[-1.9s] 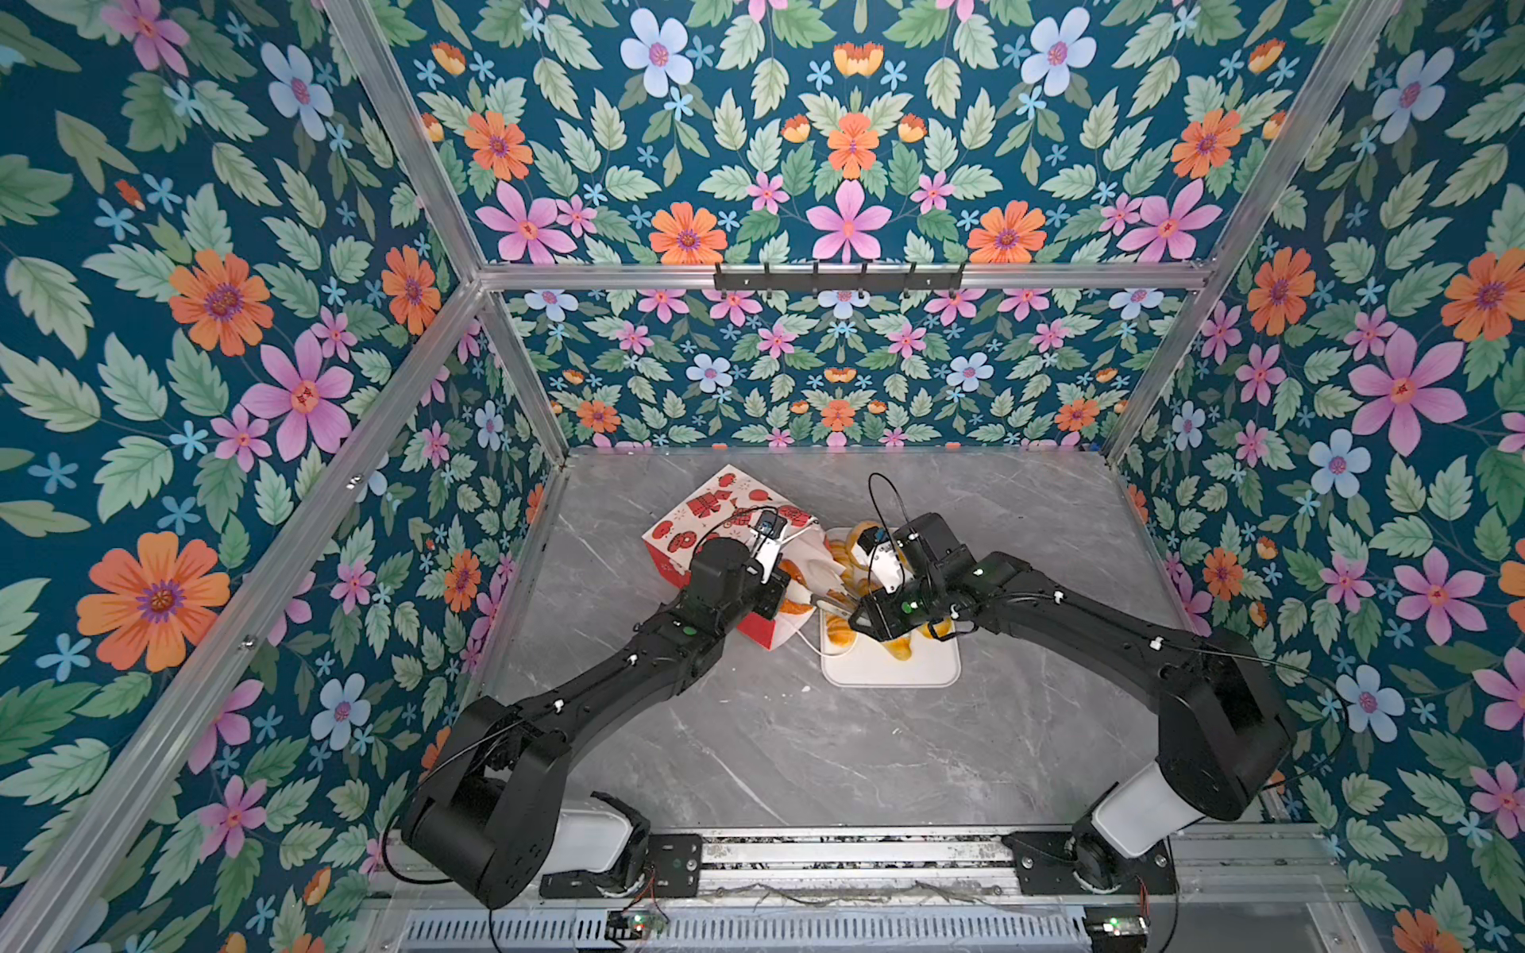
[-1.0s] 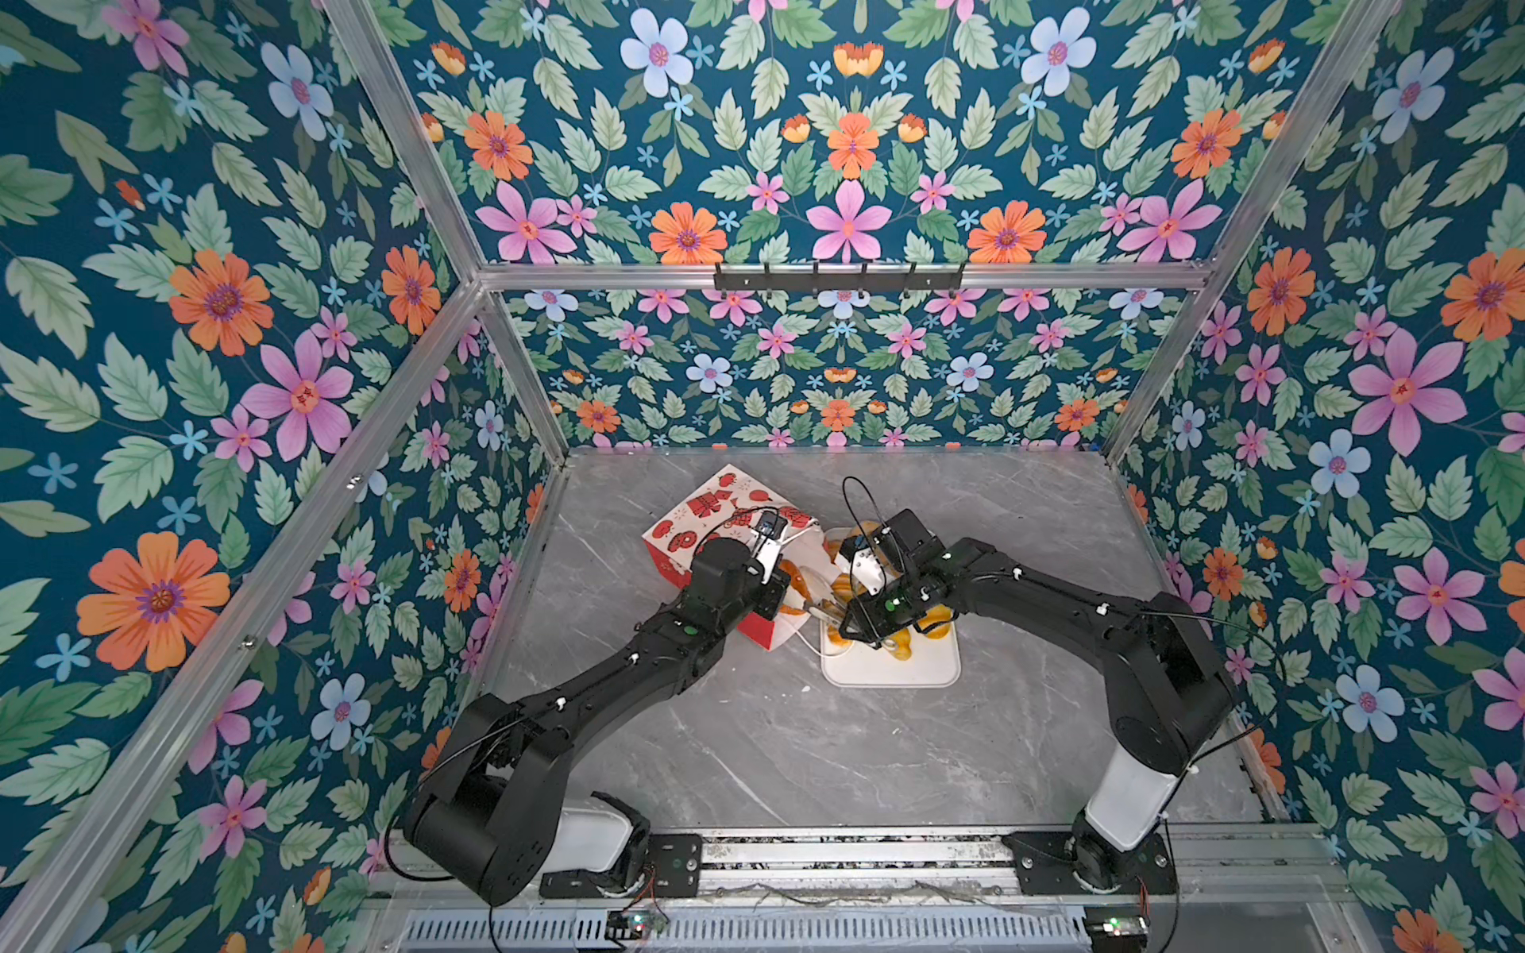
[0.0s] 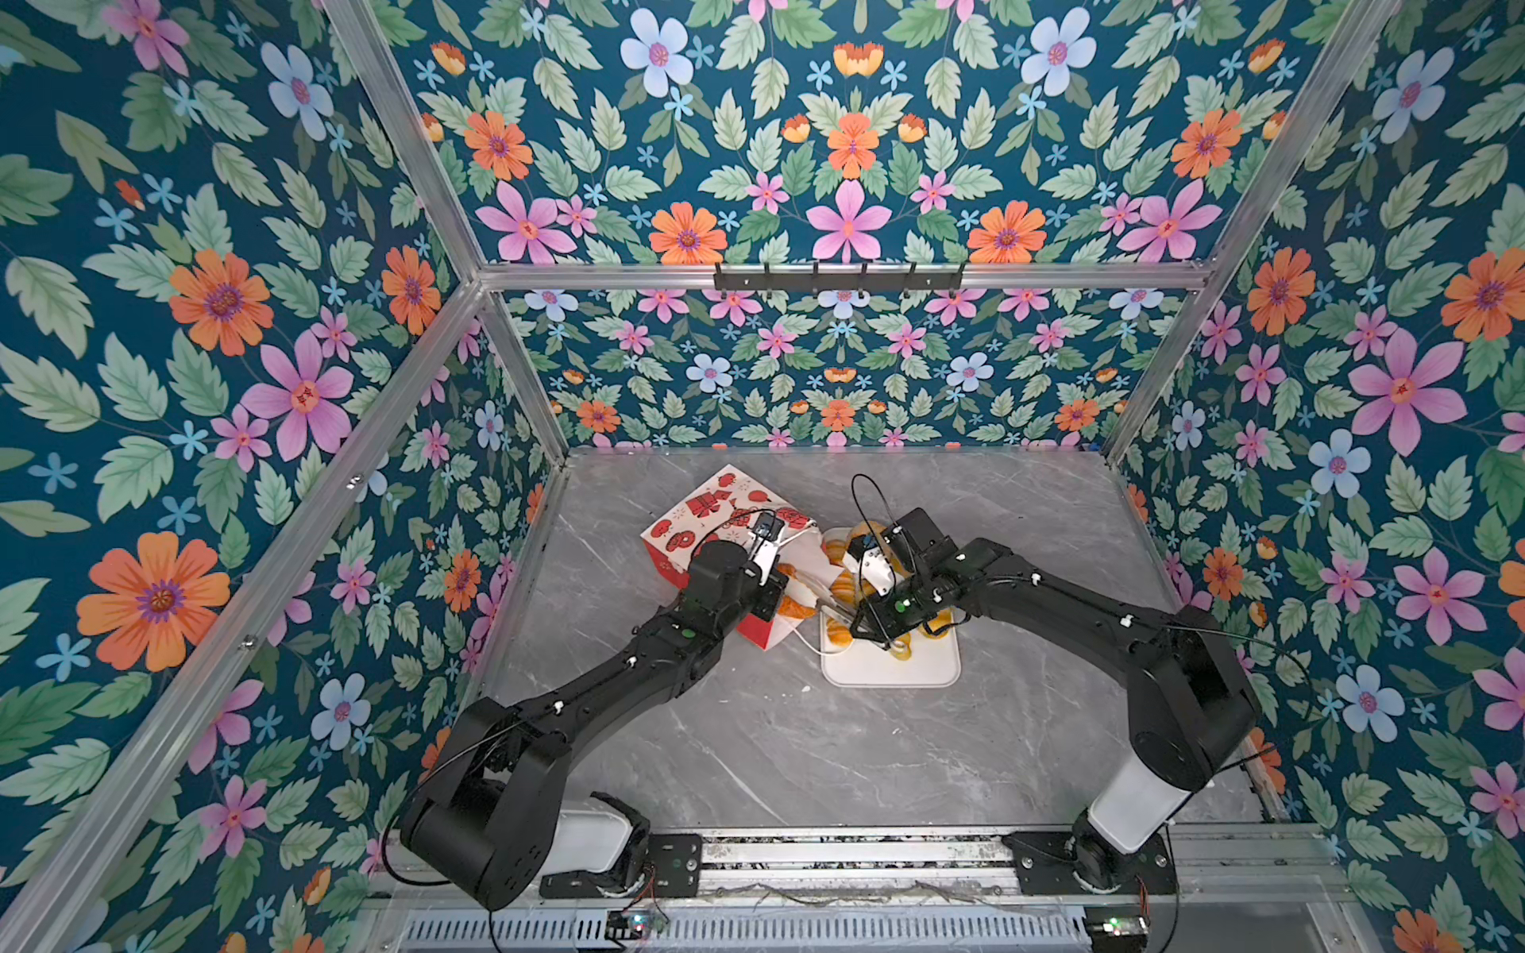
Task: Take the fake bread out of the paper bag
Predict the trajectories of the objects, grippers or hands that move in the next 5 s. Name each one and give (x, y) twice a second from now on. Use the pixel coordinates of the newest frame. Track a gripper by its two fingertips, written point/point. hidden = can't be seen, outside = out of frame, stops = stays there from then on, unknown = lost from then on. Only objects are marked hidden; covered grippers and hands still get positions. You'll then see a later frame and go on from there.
white-tipped metal tongs: (841, 612) (872, 608) (904, 609) (946, 608) (946, 608) (947, 600) (921, 593) (834, 613) (810, 615) (796, 607) (788, 603)
orange triangular pastry: (782, 593) (803, 588) (833, 583) (882, 572) stops
robot's right gripper: (853, 632)/(865, 627) (875, 628)/(886, 622) (907, 644)/(919, 638) (956, 633)/(970, 629) (956, 629)/(970, 626) (959, 626)/(980, 621) (922, 614)/(939, 609) (837, 626)/(851, 618) (818, 632)/(833, 626) (806, 624)/(824, 618) (796, 622)/(813, 616)

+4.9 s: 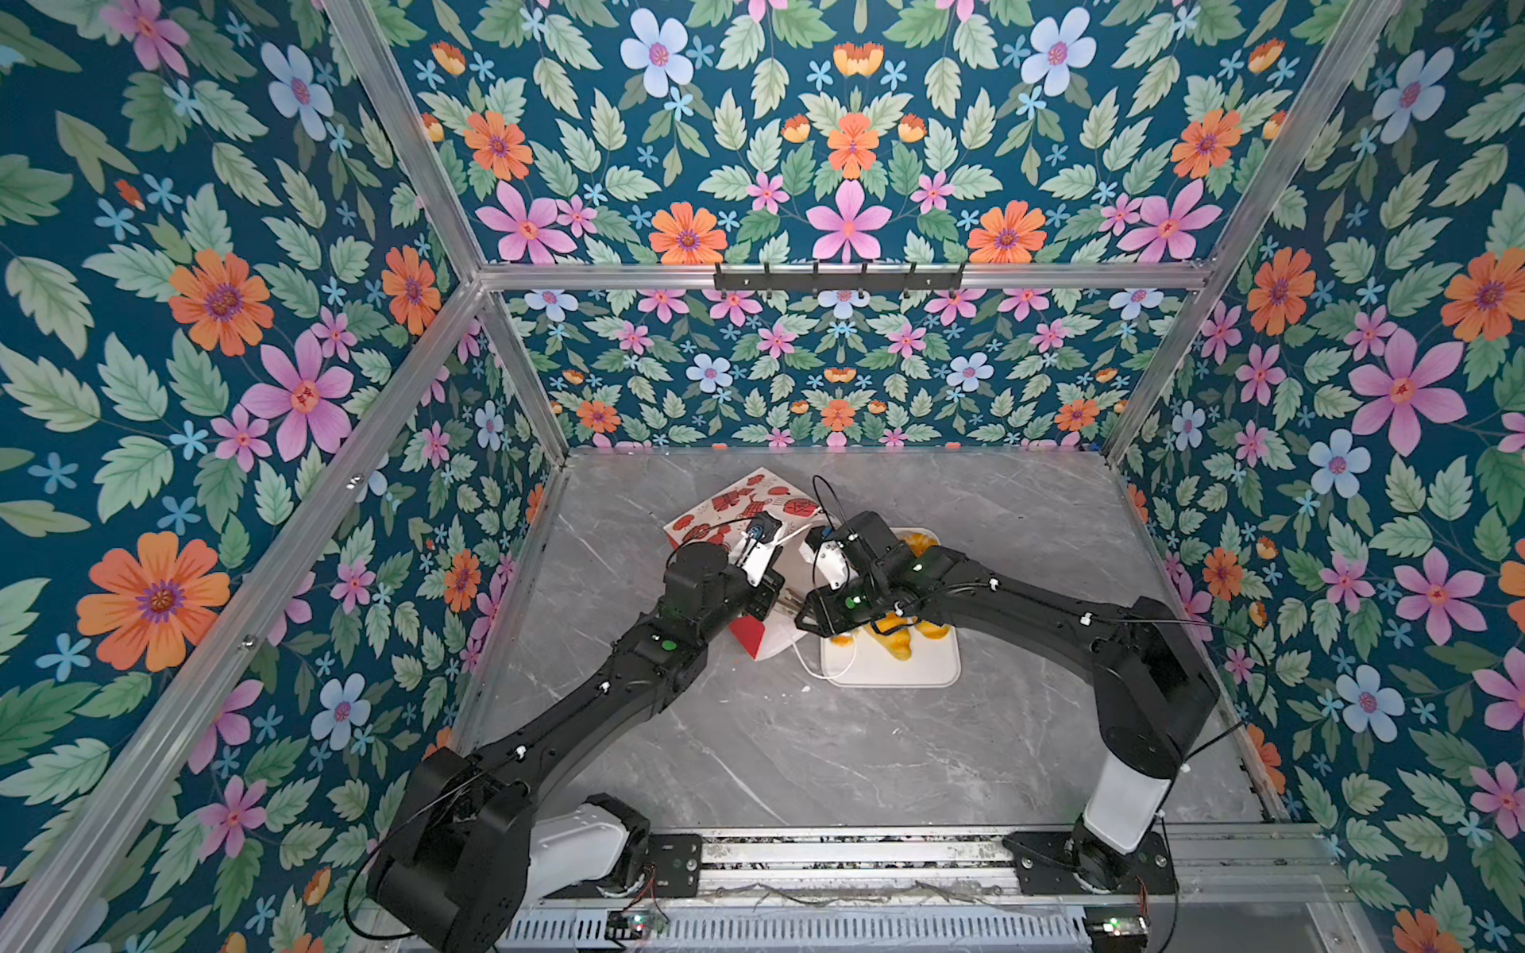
red and white paper bag: (751, 555) (751, 553) (751, 553) (753, 553) (746, 549) (730, 546) (713, 544) (701, 543) (690, 543) stops
white-tipped metal tongs: (789, 603) (784, 603) (784, 603) (813, 612) (852, 619) (891, 635) (912, 665) (917, 687) (920, 703) (938, 693) (965, 692)
yellow braided bread: hidden hidden hidden hidden hidden (824, 572) (838, 606) (841, 641) (841, 666) (855, 659) (875, 657)
robot's left gripper: (779, 549)/(779, 549) (780, 548)/(780, 548) (778, 548)/(778, 548) (777, 547)/(777, 547) (777, 546)/(777, 546) (767, 536)/(767, 536) (747, 535)/(747, 535) (728, 536)/(728, 536) stops
robot's right gripper: (798, 622)/(816, 616) (789, 621)/(802, 618) (785, 619)/(797, 617) (818, 626)/(830, 623) (854, 634)/(865, 631) (900, 662)/(910, 656) (937, 696)/(948, 690) (946, 712)/(954, 712) (945, 727)/(952, 731) (953, 709)/(961, 715) (970, 715)/(986, 724)

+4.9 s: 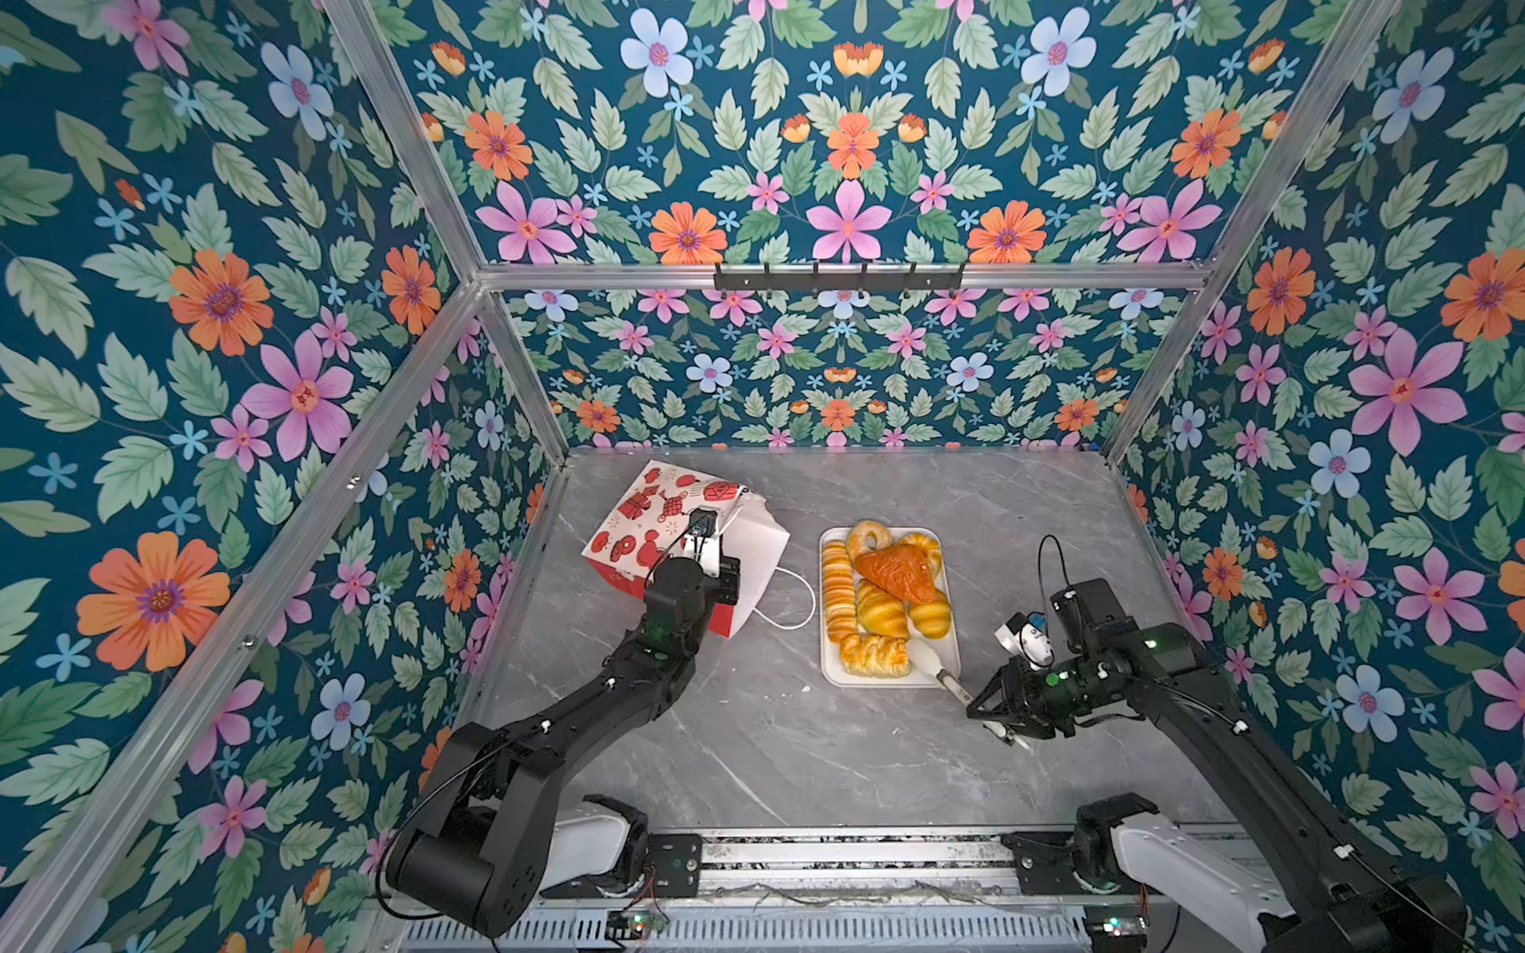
red and white paper bag: (684, 543) (682, 543) (693, 537) (714, 530) (747, 522) (770, 525) (775, 545) (762, 550) (748, 555) stops
white-tipped metal tongs: (963, 693) (977, 686) (1020, 634) (1046, 604) stops
robot's left gripper: (718, 537)/(718, 537) (717, 540)/(717, 540) (714, 531)/(714, 531) (714, 511)/(714, 511) (725, 493)/(725, 493) (733, 497)/(733, 497) (736, 525)/(736, 525) (712, 526)/(712, 526) (679, 527)/(707, 507) (638, 506)/(687, 478) (536, 597)/(600, 561)
robot's right gripper: (967, 713)/(981, 722) (983, 702)/(1000, 710) (1022, 656)/(1036, 660) (1039, 620)/(1057, 623) (1029, 624)/(1070, 635) (1028, 616)/(1073, 630) (1024, 614)/(1068, 629) (1021, 615)/(1065, 629) (1019, 615)/(1063, 630) (1021, 611)/(1065, 626) (1033, 594)/(1077, 611)

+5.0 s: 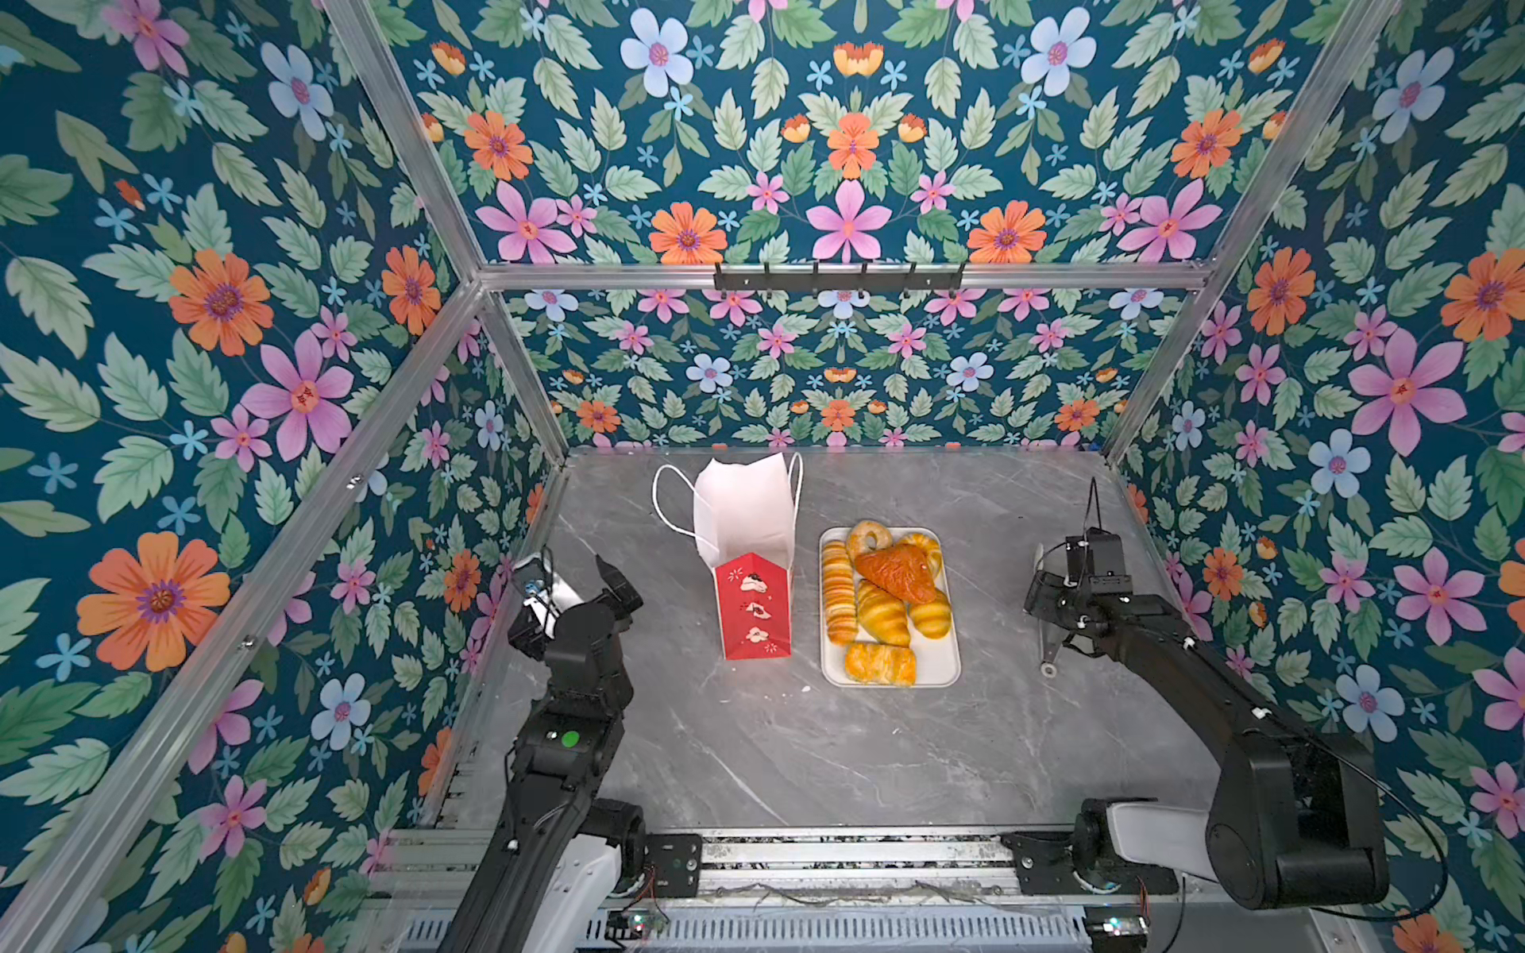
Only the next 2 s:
robot's left gripper: (536, 597)/(600, 561) (574, 610)/(631, 590) (586, 588)/(642, 574) stops

